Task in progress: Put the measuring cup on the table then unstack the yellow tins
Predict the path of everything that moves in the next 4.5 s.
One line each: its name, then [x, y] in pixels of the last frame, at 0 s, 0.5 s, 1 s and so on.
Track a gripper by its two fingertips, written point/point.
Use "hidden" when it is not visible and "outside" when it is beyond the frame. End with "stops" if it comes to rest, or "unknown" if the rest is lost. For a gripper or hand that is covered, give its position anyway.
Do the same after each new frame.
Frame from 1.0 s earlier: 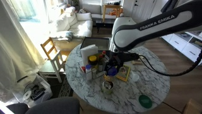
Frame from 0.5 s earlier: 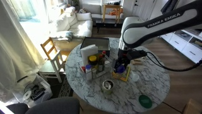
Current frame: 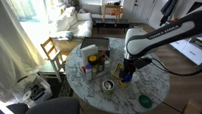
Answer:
yellow tin with blue lid: [125, 80] [124, 84] [124, 86] stops
gripper: [130, 78]/[123, 82] [130, 82]/[123, 87] [129, 83]/[122, 88] [129, 83]/[122, 88] [130, 83]/[123, 89] [131, 83]/[124, 89] [131, 83]/[124, 88] [131, 83]/[124, 88] [132, 78]/[124, 83] [131, 71]/[124, 76]

